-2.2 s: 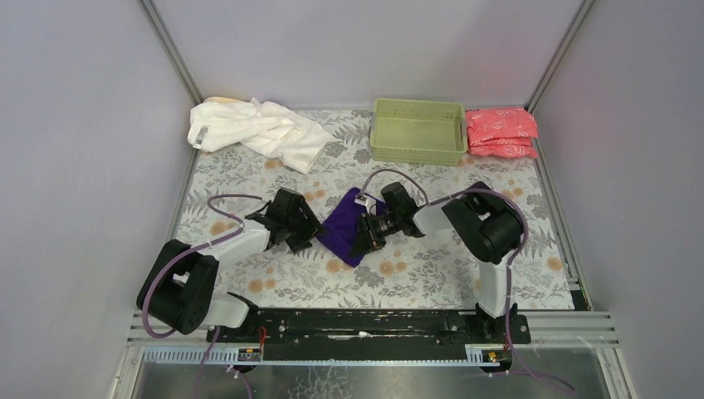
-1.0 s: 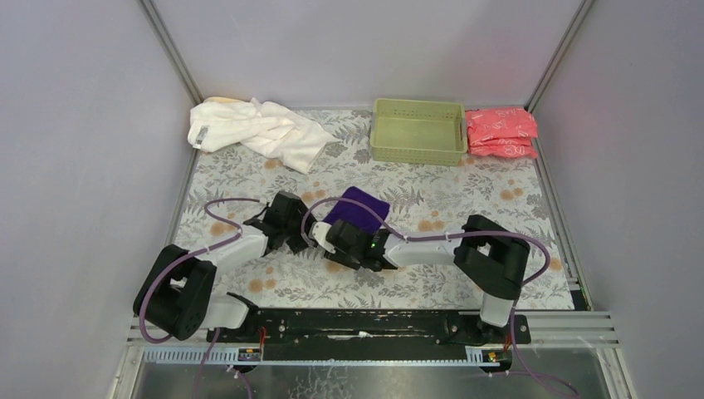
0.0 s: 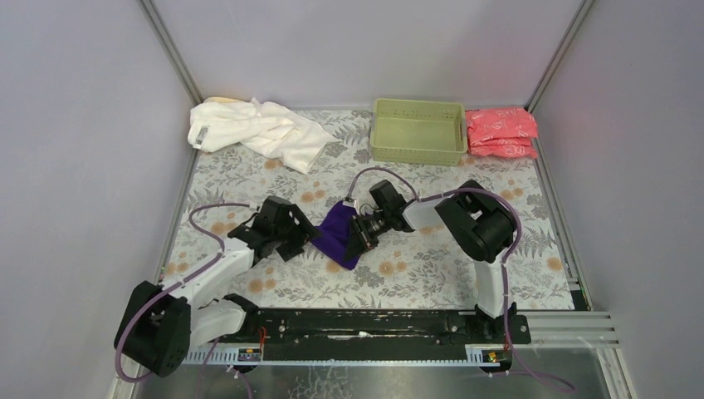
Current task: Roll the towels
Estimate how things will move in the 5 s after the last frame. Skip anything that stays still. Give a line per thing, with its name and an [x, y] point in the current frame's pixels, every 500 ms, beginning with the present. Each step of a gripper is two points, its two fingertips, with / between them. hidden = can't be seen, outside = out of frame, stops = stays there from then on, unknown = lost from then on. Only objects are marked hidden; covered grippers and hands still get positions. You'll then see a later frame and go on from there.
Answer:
purple towel: [342, 235] [343, 231] [345, 230] [346, 229] [342, 227] [336, 233] [337, 233] [338, 233] [337, 231] [333, 233] [328, 241]
robot's right gripper: [344, 260]/[345, 260] [347, 255]/[352, 254] [342, 252]/[352, 237] [345, 265]/[351, 247] [342, 252]/[343, 248] [339, 254]/[341, 252] [343, 252]/[346, 252] [349, 240]/[359, 230] [345, 259]/[352, 241] [345, 246]/[348, 239] [336, 258]/[339, 254]

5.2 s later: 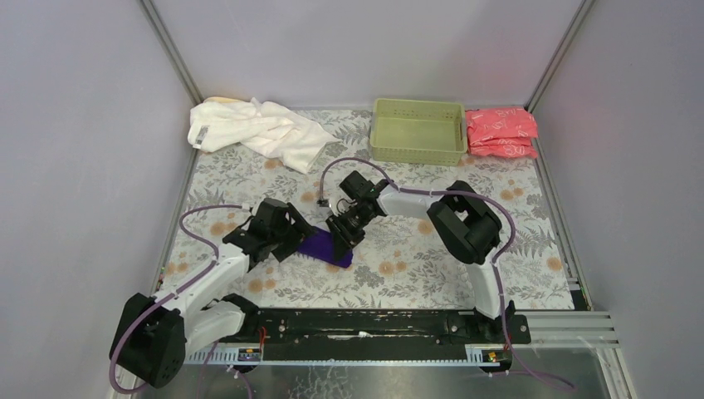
purple towel: [326, 246] [330, 244] [334, 241] [333, 241] [332, 241] [332, 241] [333, 239] [351, 218] [370, 198] [406, 139] hidden
robot's left gripper: [296, 247]/[315, 230] [296, 253]/[315, 235] [305, 243]/[321, 229] [306, 241]/[322, 228] [307, 240]/[322, 228] [307, 240]/[321, 229] [307, 240]/[321, 230] [306, 240]/[321, 230] [259, 187]/[283, 171] [228, 190]/[260, 176] [225, 194]/[257, 179]
robot's right gripper: [335, 260]/[338, 258] [336, 256]/[339, 256] [341, 250]/[349, 247] [338, 252]/[348, 230] [337, 258]/[344, 232] [337, 258]/[342, 231] [332, 255]/[337, 230] [334, 248]/[335, 241] [367, 207]/[372, 201] [410, 119]/[418, 117] [393, 140]/[400, 139]

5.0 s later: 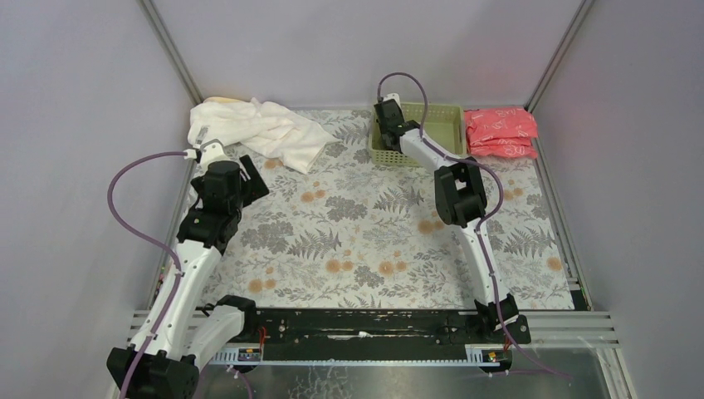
white towel: [262, 130] [262, 130] [262, 130] [262, 130] [262, 130] [262, 130] [262, 130] [262, 130] [261, 133] [337, 190] [419, 252]
robot's left gripper: [225, 194]/[257, 180] [225, 194]/[257, 180] [227, 195]/[258, 181] [226, 195]/[257, 181] [227, 195]/[257, 181] [227, 196]/[257, 182] [243, 195]/[272, 181] [266, 176]/[290, 159] [284, 157]/[292, 150] [351, 142]/[357, 140] [338, 201]/[362, 198]
robot's right gripper: [391, 141]/[397, 139] [379, 139]/[385, 140] [377, 141]/[390, 144] [377, 143]/[391, 146] [376, 144]/[390, 146] [377, 139]/[397, 141] [391, 136]/[415, 136] [414, 182]/[441, 180] [416, 193]/[442, 189] [414, 193]/[440, 190] [420, 194]/[448, 191]

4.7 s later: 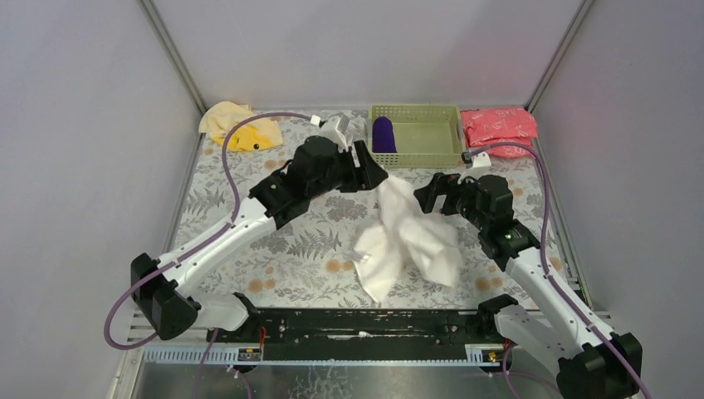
white towel: [405, 240] [431, 262] [424, 258] [387, 241] [355, 234] [362, 231] [373, 228] stops
robot's left gripper: [365, 173]/[385, 171] [341, 239]/[365, 238] [378, 262]/[381, 262] [290, 210]/[301, 206] [276, 229]/[301, 217] [269, 234]/[295, 219] [283, 239]/[307, 227] [298, 236]/[309, 231] [305, 235]/[311, 232] [307, 230]/[308, 229] [302, 226]/[304, 226]
robot's right gripper: [416, 191]/[442, 188] [421, 204]/[449, 204] [414, 228]/[435, 230] [418, 198]/[428, 199] [394, 233]/[413, 231] [426, 224]/[447, 228] [428, 213]/[449, 216] [428, 218]/[449, 220] [432, 214]/[455, 217] [442, 212]/[460, 216] [445, 214]/[451, 215]

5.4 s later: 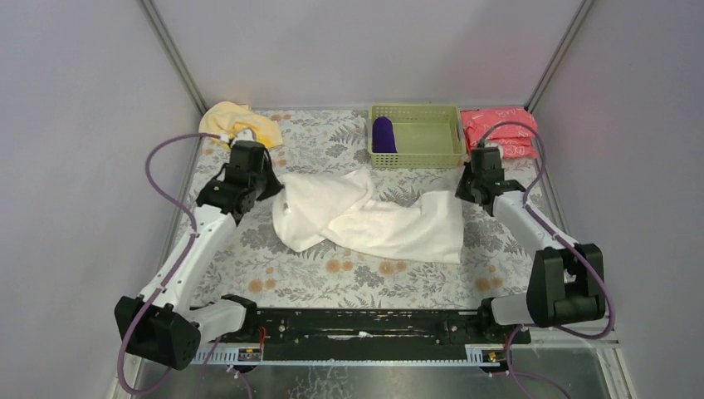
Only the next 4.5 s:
white towel: [366, 217] [373, 198] [372, 211] [372, 223] [372, 224] [372, 220] [371, 219] [373, 214] [378, 198] [384, 183]
robot's left gripper: [275, 183]/[276, 183] [205, 140]/[206, 138] [191, 157]/[193, 156] [232, 184]/[234, 184] [233, 190]/[234, 189] [232, 191]/[234, 190] [232, 191]/[234, 190] [232, 191]/[234, 190] [213, 170]/[215, 169] [161, 147]/[163, 145]
robot's right gripper: [462, 191]/[462, 191] [517, 147]/[517, 147] [517, 129]/[517, 129] [470, 173]/[488, 178] [457, 239]/[471, 246] [459, 205]/[475, 212] [480, 240]/[493, 248] [482, 242]/[483, 243] [518, 174]/[518, 174] [584, 151]/[584, 151]

